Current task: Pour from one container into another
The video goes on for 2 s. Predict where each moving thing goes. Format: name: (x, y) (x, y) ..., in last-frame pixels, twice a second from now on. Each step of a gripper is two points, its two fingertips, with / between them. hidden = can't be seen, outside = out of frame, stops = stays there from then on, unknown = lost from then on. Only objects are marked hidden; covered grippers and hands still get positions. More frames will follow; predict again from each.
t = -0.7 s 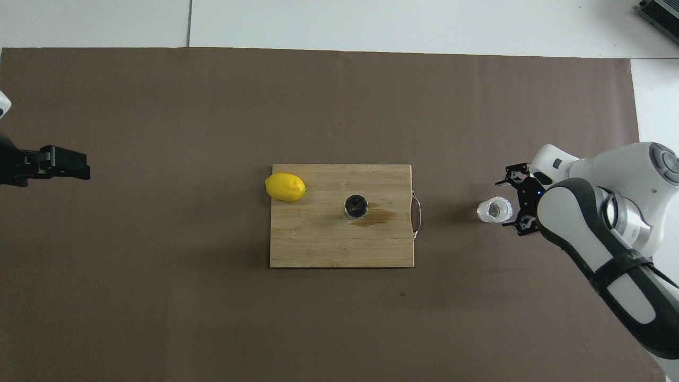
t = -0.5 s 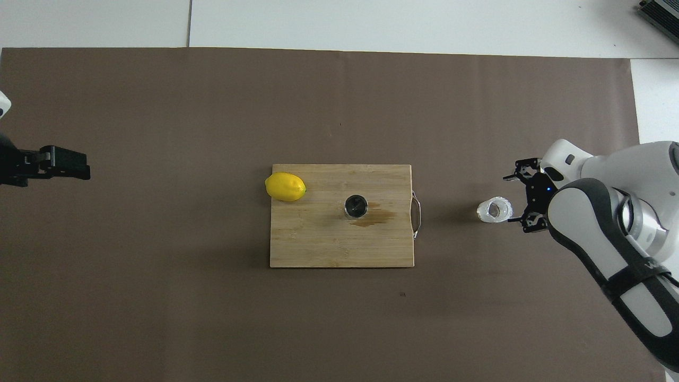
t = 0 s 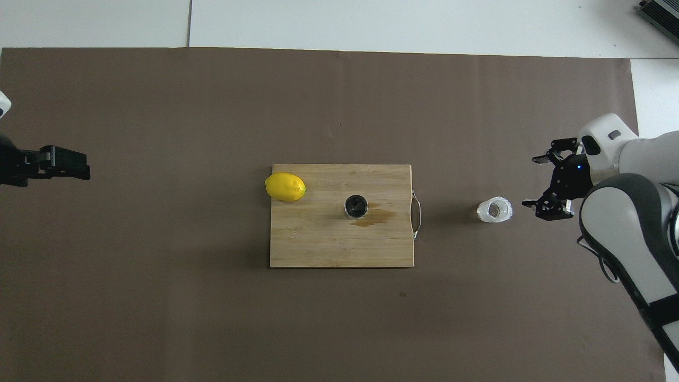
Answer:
robot's right gripper: (535, 161)/(525, 202) (573, 135)/(539, 170) (603, 150)/(552, 160) (620, 181)/(561, 180) (633, 190)/(573, 187)

